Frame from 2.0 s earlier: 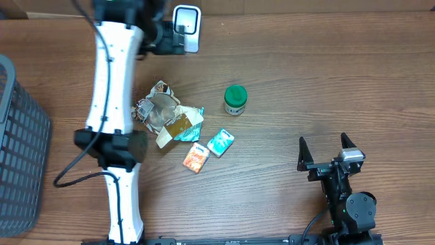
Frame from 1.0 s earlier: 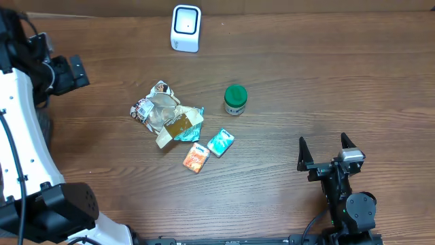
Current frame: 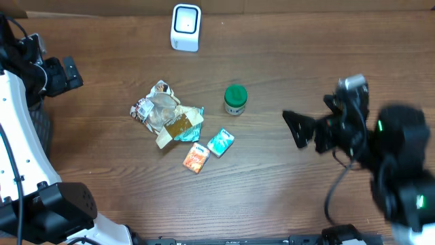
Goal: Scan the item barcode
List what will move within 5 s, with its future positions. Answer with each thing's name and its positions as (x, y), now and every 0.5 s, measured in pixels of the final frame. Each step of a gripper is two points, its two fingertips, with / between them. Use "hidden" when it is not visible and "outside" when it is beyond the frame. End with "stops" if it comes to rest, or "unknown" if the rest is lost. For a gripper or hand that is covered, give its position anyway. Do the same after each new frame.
green-lidded jar: (235, 100) (235, 100) (235, 100) (234, 99) (230, 96) (220, 85) (205, 53) hidden hidden (186, 4) (199, 30)
robot's right gripper: (285, 111)/(320, 96) (239, 67)/(267, 60) (219, 99)/(242, 80) (228, 99)/(248, 85) (230, 99)/(244, 91) (215, 79)/(230, 76) (216, 55)/(226, 54) (184, 3)/outside (185, 18)/(193, 2) (186, 14)/outside (190, 26)/(202, 9)

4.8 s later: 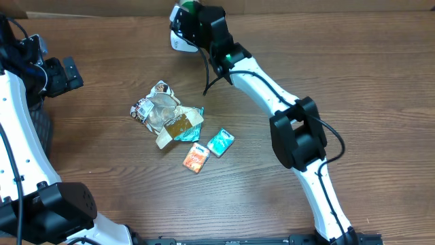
green-lidded jar: (188, 5) (212, 59) (267, 82) (311, 100) stops
small teal tissue pack: (220, 142) (220, 142) (220, 142) (220, 142) (220, 142) (220, 142) (220, 142) (221, 142) (221, 142) (226, 141) (235, 134)
robot's right gripper: (189, 23)/(196, 7) (213, 71)/(227, 54) (273, 102)/(290, 99) (304, 96)/(322, 98) (296, 88)/(329, 93) (233, 121)/(234, 121) (218, 154)/(219, 154) (240, 130)/(242, 131) (215, 139)/(220, 140) (213, 145)/(220, 146) (235, 132)/(242, 133)

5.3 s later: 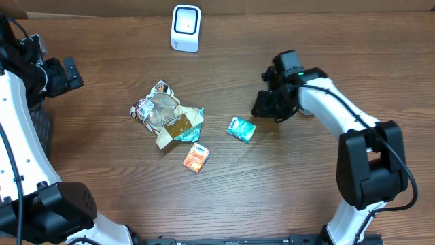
small teal tissue pack: (241, 129) (241, 129) (241, 133) (241, 134) (232, 123) (221, 98) (225, 89) (222, 98) (213, 74) (201, 42) (194, 18)
robot's right gripper: (253, 114)/(261, 114) (247, 124)/(253, 122) (248, 137)/(253, 136) (250, 143)/(256, 143) (247, 141)/(247, 141) (230, 104)/(230, 104) (235, 98)/(235, 98) (231, 113)/(231, 113) (216, 18)/(216, 18) (205, 4)/(205, 4) (206, 19)/(206, 19)

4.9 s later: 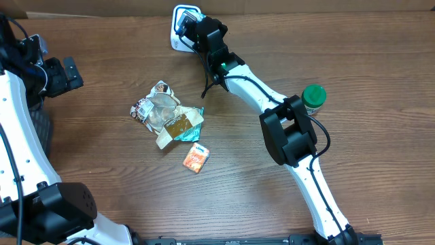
green-lidded jar: (311, 100) (311, 100) (311, 100) (312, 100) (315, 99) (320, 97) stops
small teal tissue pack: (193, 18) hidden (251, 68) (273, 89) (294, 107) (298, 107) stops
small orange tissue pack: (196, 157) (196, 157) (196, 157) (196, 157) (196, 157) (196, 157) (196, 157) (198, 158) (214, 155) (219, 153) (219, 153)
robot's right gripper: (206, 20)/(206, 20) (200, 23)/(200, 23) (230, 40)/(230, 40) (279, 107)/(280, 107) (294, 108)/(317, 109) (242, 104)/(259, 107) (180, 145)/(187, 143) (178, 166)/(187, 164) (204, 156)/(213, 155) (233, 153)/(240, 152) (217, 128)/(221, 127)

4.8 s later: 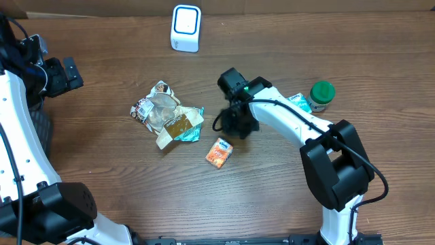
small orange tissue pack: (219, 153) (219, 153) (226, 144) (226, 144) (225, 142) (222, 137) (219, 121) (225, 92) (225, 88) (218, 38) (202, 3)
robot's right gripper: (228, 133)/(234, 132) (211, 133)/(215, 133) (241, 152)/(246, 151) (240, 147)/(247, 146) (235, 150)/(244, 149) (235, 151)/(235, 151) (228, 131)/(228, 131) (234, 103)/(234, 103) (234, 102)/(234, 102) (231, 71)/(231, 71) outside

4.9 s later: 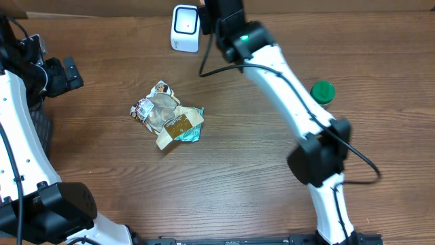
small orange tissue pack: (203, 1) (196, 8) (191, 14) hidden (262, 87) (267, 92) (275, 99) (284, 107) hidden (284, 107) (284, 107)
robot's right gripper: (216, 3)/(216, 3) (206, 11)/(206, 11) (202, 20)/(202, 20) (207, 18)/(207, 18) (256, 72)/(256, 72) (289, 110)/(289, 110) (292, 108)/(312, 107) (251, 85)/(279, 88) (191, 95)/(214, 94) (168, 94)/(188, 85) (170, 118)/(189, 113)

